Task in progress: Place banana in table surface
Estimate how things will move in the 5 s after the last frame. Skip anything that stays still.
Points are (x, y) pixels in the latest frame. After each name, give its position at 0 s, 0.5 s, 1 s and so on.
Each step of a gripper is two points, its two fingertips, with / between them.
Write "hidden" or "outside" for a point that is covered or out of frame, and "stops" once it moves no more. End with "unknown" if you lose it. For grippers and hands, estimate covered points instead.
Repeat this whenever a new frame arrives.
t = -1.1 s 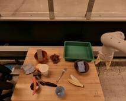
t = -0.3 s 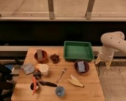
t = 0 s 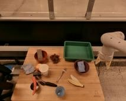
robot's right gripper: (98, 63)/(110, 69) (98, 63)/(110, 69) (98, 64)/(110, 69) (90, 69)/(103, 72) (81, 76)/(94, 78) (75, 84)/(87, 80) (72, 84)/(84, 80) (67, 85)/(77, 81) (69, 85)/(79, 80) (73, 83)/(80, 80) (77, 82)/(78, 81)

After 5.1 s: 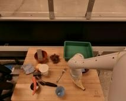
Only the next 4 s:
yellow banana: (78, 83) (77, 79) (76, 76) (75, 75) (74, 74) (74, 76) (75, 78) (75, 79) (74, 79)
robot's right gripper: (77, 82)/(77, 82) (76, 81)/(77, 80) (76, 75)/(77, 75) (75, 70)/(76, 69) (73, 73)/(74, 73) (73, 78)/(74, 78) (72, 80)/(77, 79) (70, 79)/(82, 75) (72, 76)/(84, 73)

